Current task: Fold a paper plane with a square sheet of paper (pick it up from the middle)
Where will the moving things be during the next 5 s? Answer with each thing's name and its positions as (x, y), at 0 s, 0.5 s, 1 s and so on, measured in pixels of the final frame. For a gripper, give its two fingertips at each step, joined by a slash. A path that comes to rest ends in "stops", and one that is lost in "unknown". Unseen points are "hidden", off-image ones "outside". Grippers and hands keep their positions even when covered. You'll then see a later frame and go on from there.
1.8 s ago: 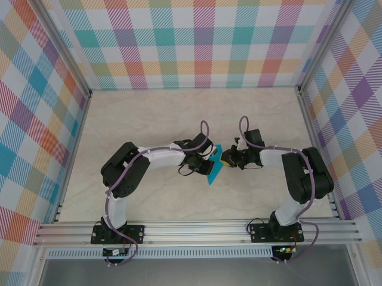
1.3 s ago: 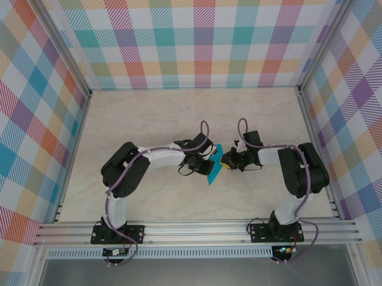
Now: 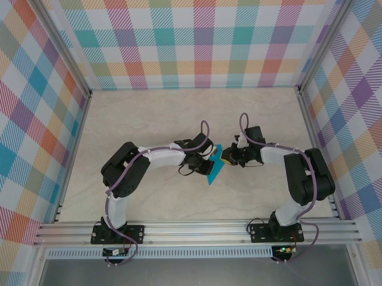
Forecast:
robot's left gripper: (209, 171)/(209, 171) (207, 171)/(209, 171) (204, 159)/(208, 160) (207, 167)/(207, 167) stops
robot's right gripper: (220, 158)/(220, 159) (217, 165)/(218, 165) (217, 165)/(218, 165) (217, 165)/(218, 165) (216, 163)/(216, 163) (208, 175)/(208, 176) (209, 178)/(209, 178) (207, 178)/(207, 179) (208, 180)/(208, 181) (208, 183)/(208, 183) (214, 171)/(214, 172)

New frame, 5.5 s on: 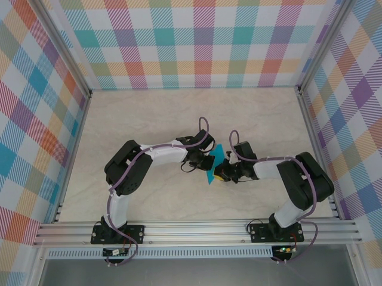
robot's left gripper: (209, 167)/(209, 167) (209, 167)/(209, 167) (209, 167)/(209, 167) (208, 167)/(209, 167) (208, 162)/(212, 163) (201, 158)/(206, 159) (198, 167)/(202, 167) (203, 174)/(205, 174) (202, 173)/(204, 173) (201, 173)/(202, 173) (200, 171)/(201, 171)
robot's right gripper: (213, 175)/(213, 175) (215, 168)/(215, 168) (217, 166)/(218, 167) (218, 163)/(219, 164) (219, 161)/(219, 162) (219, 162)/(220, 162) (213, 171)/(214, 172) (221, 164)/(224, 166) (216, 168)/(221, 172) (214, 169)/(218, 173) (212, 166)/(216, 170)

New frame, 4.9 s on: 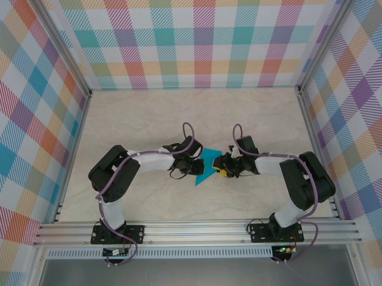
robot's left gripper: (200, 171)/(201, 171) (200, 169)/(203, 170) (196, 170)/(203, 172) (198, 177)/(206, 180) (198, 177)/(203, 179) (199, 177)/(201, 178) (198, 177)/(201, 178) (199, 177)/(205, 179) stops
robot's right gripper: (212, 167)/(217, 171) (210, 166)/(213, 168) (209, 167)/(211, 168) stops

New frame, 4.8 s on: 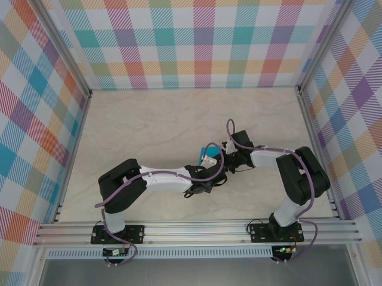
robot's left gripper: (200, 177)/(205, 179) (199, 177)/(203, 179) (200, 178)/(201, 178) (197, 175)/(197, 175) (197, 174)/(197, 174) (200, 175)/(200, 175) (201, 172)/(201, 172) stops
robot's right gripper: (209, 167)/(210, 167) (209, 167)/(210, 167) (209, 167)/(210, 167) (209, 159)/(215, 164) (211, 160)/(214, 163) (205, 164)/(206, 165) (203, 160)/(204, 161) (203, 161)/(204, 161) (203, 160)/(205, 161) stops

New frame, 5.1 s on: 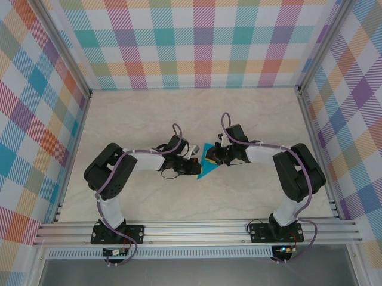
robot's left gripper: (201, 172)/(201, 172) (200, 169)/(200, 169) (200, 169)/(200, 169) (200, 168)/(200, 168) (199, 166)/(200, 166) (198, 166)/(201, 165) (199, 166)/(199, 166) (200, 167)/(200, 167) (199, 167)/(199, 167) (196, 166)/(198, 165) (203, 164)/(205, 163)

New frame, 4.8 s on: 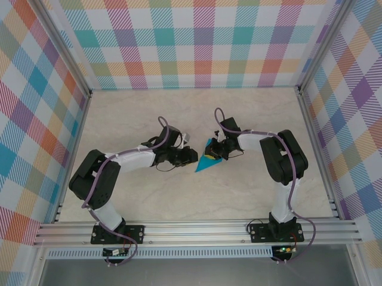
robot's left gripper: (196, 161)/(199, 160) (204, 168)/(206, 167) (202, 169)/(204, 169) (200, 168)/(201, 168) (198, 171)/(199, 170) (201, 159)/(203, 158) (202, 164)/(204, 163) (192, 170)/(194, 169) (203, 162)/(205, 161) (204, 167)/(206, 166) (202, 168)/(204, 167)

